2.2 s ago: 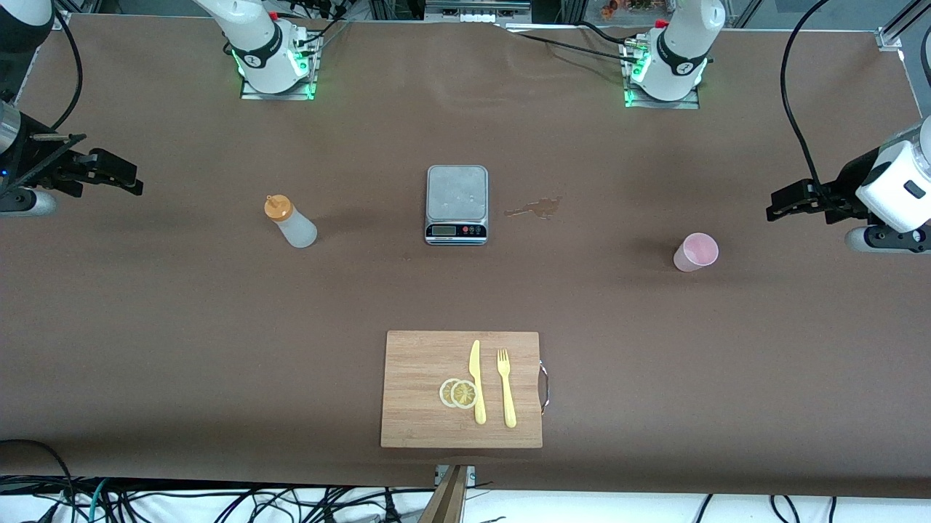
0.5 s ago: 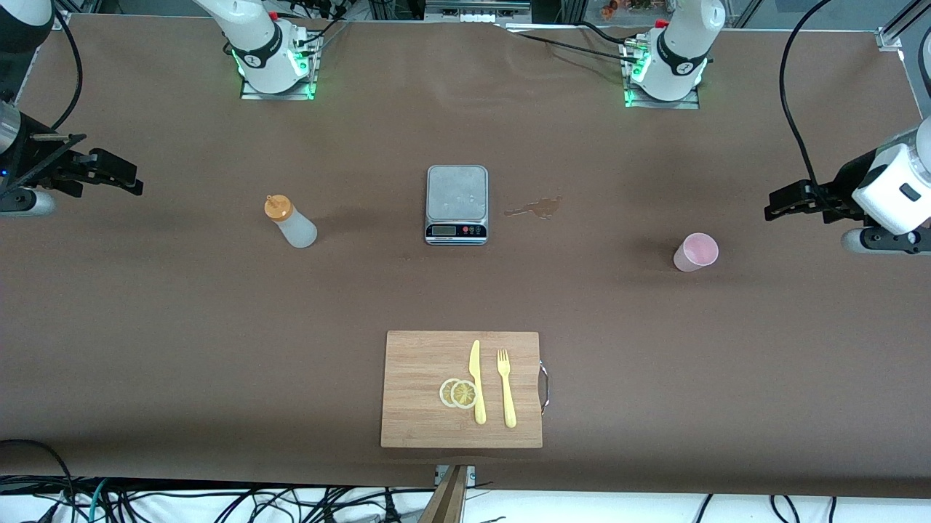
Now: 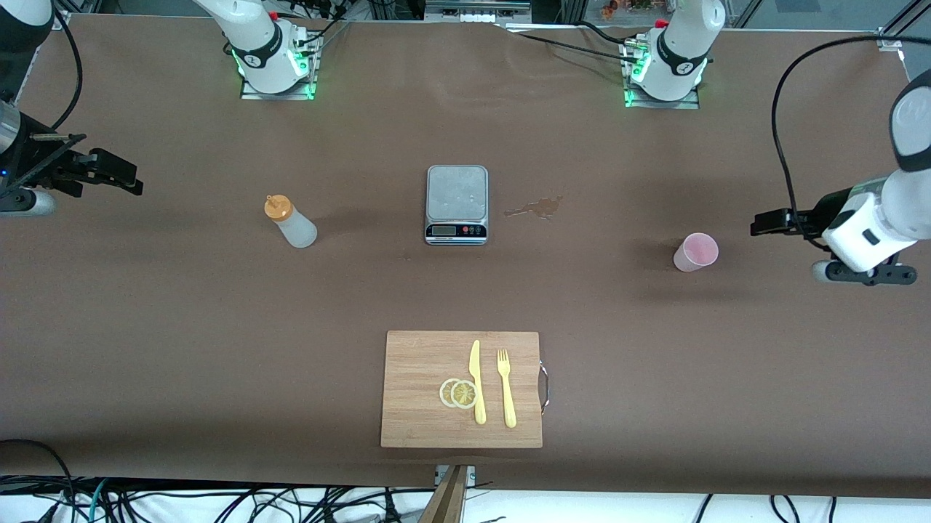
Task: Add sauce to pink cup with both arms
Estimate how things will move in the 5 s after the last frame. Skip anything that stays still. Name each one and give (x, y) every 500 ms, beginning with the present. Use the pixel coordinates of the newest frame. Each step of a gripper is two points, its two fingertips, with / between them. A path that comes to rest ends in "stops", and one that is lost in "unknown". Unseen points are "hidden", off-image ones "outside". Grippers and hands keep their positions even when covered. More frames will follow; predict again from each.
pink cup: (695, 251) (695, 251) (695, 251) (695, 251) (695, 252) (688, 254) (600, 242) (526, 209) (464, 183) stops
robot's left gripper: (754, 230)/(802, 233) (725, 256)/(766, 260) (710, 256)/(747, 259) (703, 248)/(739, 251) (706, 248)/(722, 249) (704, 252)/(705, 253) (613, 239)/(615, 239) (516, 189)/(518, 189) (479, 176)/(480, 176) (471, 176)/(474, 176) (457, 186)/(486, 183)
robot's right gripper: (81, 192)/(138, 190) (81, 192)/(137, 190) (81, 192)/(137, 190) (81, 192)/(137, 190) (81, 192)/(137, 190) (81, 192)/(137, 190) (81, 192)/(137, 190) (81, 192)/(137, 190) (81, 192)/(137, 190) (81, 192)/(137, 190) (105, 198)/(158, 195)

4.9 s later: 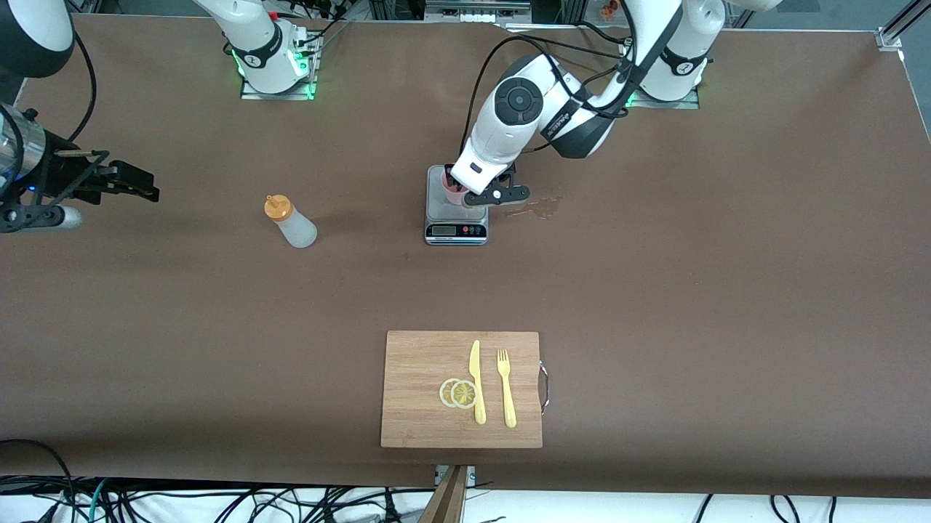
sauce bottle with orange cap: (291, 222) (291, 222) (291, 222) (291, 222) (291, 222) (291, 222) (291, 222) (289, 222) (285, 221) (301, 212) (333, 197)
robot's left gripper: (458, 185)/(482, 182) (496, 205)/(542, 198) (630, 226)/(682, 227) (743, 217)/(799, 223) (771, 218)/(827, 222) stops
robot's right gripper: (100, 199)/(154, 196) (121, 188)/(171, 172) (149, 210)/(171, 169) (212, 229)/(205, 187) (249, 237)/(233, 198) (266, 242)/(250, 208) (292, 241)/(277, 209) (303, 227)/(290, 201) (295, 225)/(287, 206) (305, 222)/(298, 204) (347, 212)/(345, 194)

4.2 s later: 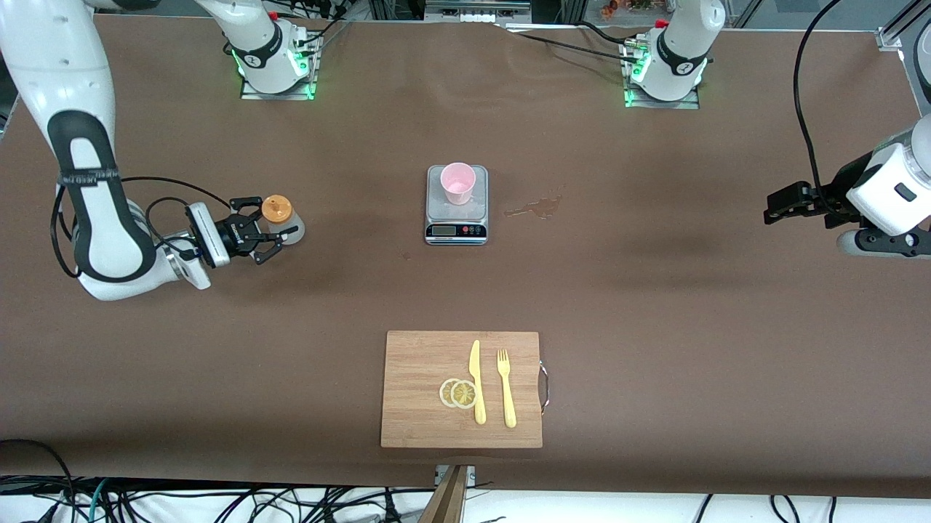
sauce bottle with orange cap: (284, 221) (315, 206) (347, 191) (377, 177) (392, 167) (394, 160) (396, 159) (399, 166) (398, 172) (388, 177) (353, 192)
robot's right gripper: (297, 226)/(288, 206) (321, 218)/(316, 201) (366, 202)/(366, 187) (385, 186)/(386, 171) (396, 175)/(398, 161) (394, 171)/(396, 158) (393, 171)/(395, 158) (399, 176)/(402, 162) (404, 184)/(407, 170) (387, 192)/(388, 176) (348, 209)/(347, 193)

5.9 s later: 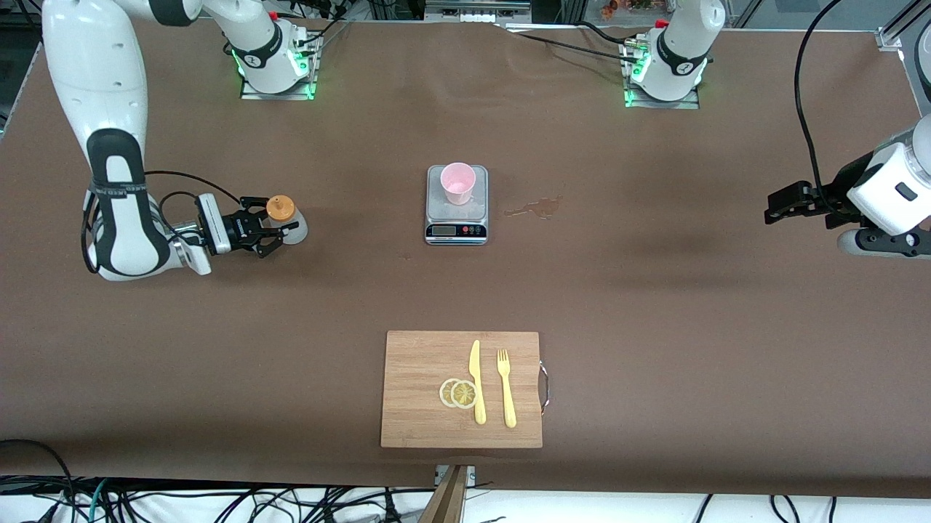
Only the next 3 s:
robot's right gripper: (298, 223)/(293, 210) (296, 230)/(286, 204) (227, 232)/(211, 195) (175, 229)/(165, 184) (145, 217)/(163, 178) (114, 182)/(163, 164) (96, 174)/(151, 171)

